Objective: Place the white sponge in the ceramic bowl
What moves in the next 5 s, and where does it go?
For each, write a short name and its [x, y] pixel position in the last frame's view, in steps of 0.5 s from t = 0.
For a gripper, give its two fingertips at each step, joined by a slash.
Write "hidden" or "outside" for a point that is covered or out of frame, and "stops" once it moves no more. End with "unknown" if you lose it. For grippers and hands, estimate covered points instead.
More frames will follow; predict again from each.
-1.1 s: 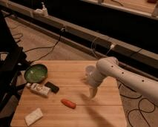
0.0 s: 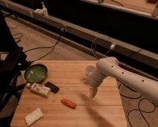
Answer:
white sponge: [34, 117] [34, 117] [34, 117] [34, 117] [34, 117] [34, 117] [34, 117] [34, 117] [34, 117] [34, 116] [35, 109]
robot's right gripper: [90, 98]/[81, 82] [90, 98]/[81, 82] [89, 98]/[81, 82] [80, 99]/[71, 84] [64, 102]/[51, 90] [57, 106]/[44, 94] [55, 110]/[40, 99] [49, 118]/[33, 109] [43, 120]/[31, 113] [40, 113]/[38, 112] [40, 110]/[39, 109]

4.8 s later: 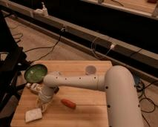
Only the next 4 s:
white sponge: [34, 115] [38, 100] [42, 85] [43, 79] [44, 74] [43, 67] [36, 67] [33, 65] [35, 67]
robot's right gripper: [40, 111]/[39, 110] [42, 104]/[42, 103] [51, 83]/[51, 83] [51, 82]/[51, 81] [52, 74]/[52, 73] [51, 68]/[51, 67] [43, 68]/[43, 67] [40, 68]/[39, 64] [44, 73]/[40, 62]

